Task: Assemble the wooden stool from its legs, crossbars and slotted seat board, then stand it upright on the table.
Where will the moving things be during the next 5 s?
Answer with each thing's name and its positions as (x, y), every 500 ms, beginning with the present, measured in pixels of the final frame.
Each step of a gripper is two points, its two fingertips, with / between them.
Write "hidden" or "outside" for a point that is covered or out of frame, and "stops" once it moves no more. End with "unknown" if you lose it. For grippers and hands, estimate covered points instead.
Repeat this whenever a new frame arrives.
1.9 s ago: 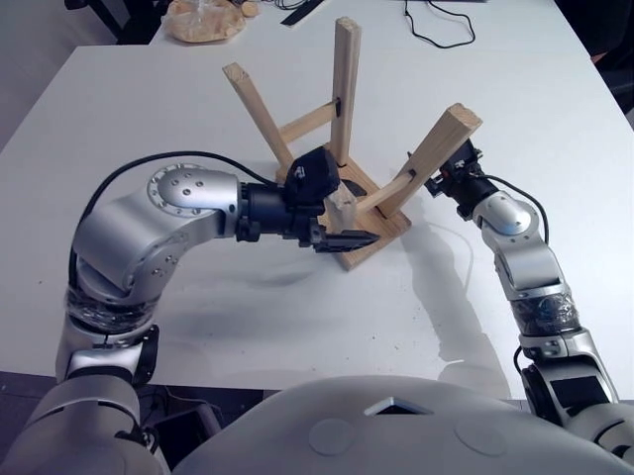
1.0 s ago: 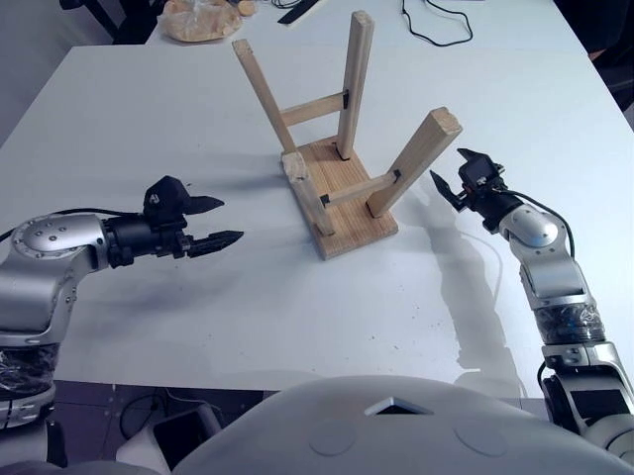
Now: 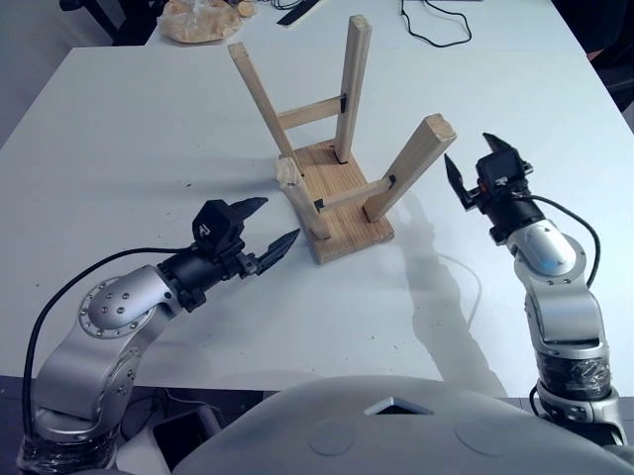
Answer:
wooden stool: (340, 161) (350, 157) (376, 146) (376, 146) (374, 146) (355, 174) (345, 196) (350, 202) (387, 192) (378, 192) (365, 200)
left gripper: (268, 199)/(300, 229) (286, 195)/(313, 223) (387, 193)/(408, 233) (252, 153)/(278, 172) (268, 154)/(289, 171) (261, 201)/(281, 222) (247, 236)/(268, 255) (250, 244)/(271, 264) (255, 232)/(278, 250) (246, 237)/(268, 260) (245, 247)/(263, 273)
right gripper: (444, 152)/(482, 133) (419, 227)/(439, 200) (429, 232)/(446, 204) (429, 213)/(450, 190) (425, 210)/(447, 186) (418, 226)/(438, 203) (421, 254)/(439, 229) (422, 271)/(438, 243) (436, 288)/(446, 254) (456, 284)/(457, 244) (463, 279)/(463, 238)

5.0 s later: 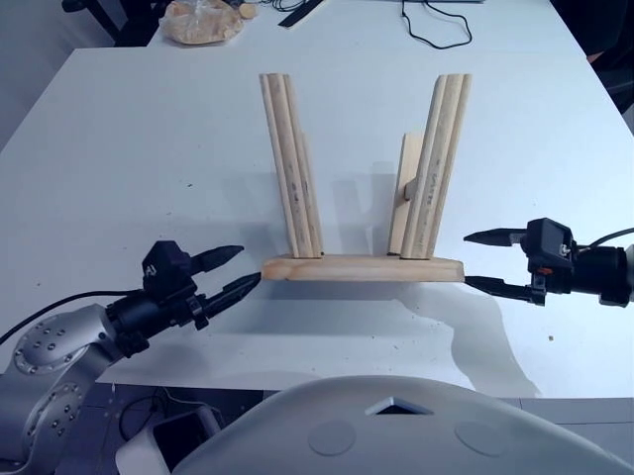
wooden stool: (365, 200) (360, 218) (359, 221) (359, 220) (364, 219) (367, 201) (370, 169) (315, 98) (316, 104) (326, 117) (342, 124)
left gripper: (245, 247)/(263, 273) (236, 247)/(252, 274) (234, 259)/(253, 286) (263, 273)/(286, 297) (280, 282)/(296, 296) (266, 258)/(281, 271) (241, 215)/(254, 227) (256, 193)/(267, 188) (275, 198)/(285, 190) (285, 178)/(294, 164) (269, 165)/(283, 151)
right gripper: (463, 279)/(463, 238) (461, 296)/(460, 255) (454, 309)/(456, 272) (423, 314)/(434, 276) (413, 304)/(424, 286) (425, 292)/(436, 275) (444, 266)/(455, 253) (442, 136)/(437, 159) (446, 127)/(440, 157) (436, 118)/(433, 148) (443, 112)/(441, 139)

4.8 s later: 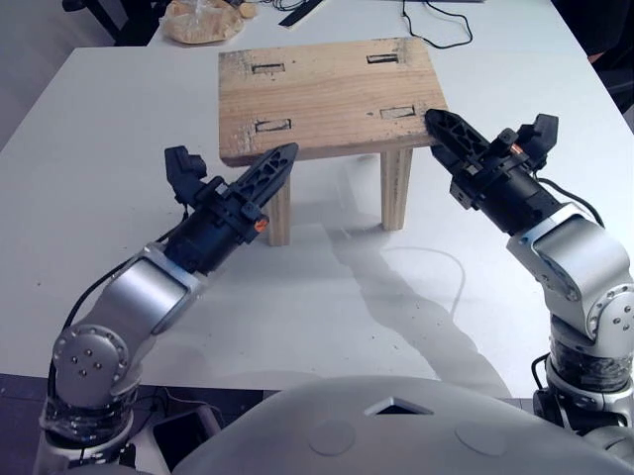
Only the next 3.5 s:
wooden stool: (333, 125) (355, 122) (376, 120) stops
left gripper: (289, 161)/(298, 143) (240, 172)/(261, 162) (190, 182)/(224, 181) (202, 181)/(235, 179) (214, 179)/(247, 176) (219, 182)/(251, 178) (222, 175)/(254, 171) (226, 168)/(258, 164)
right gripper: (428, 110)/(427, 140) (465, 115)/(463, 138) (502, 120)/(499, 136) (479, 145)/(492, 154) (456, 171)/(485, 172) (458, 167)/(487, 168) (458, 160)/(487, 160) (458, 153)/(487, 153)

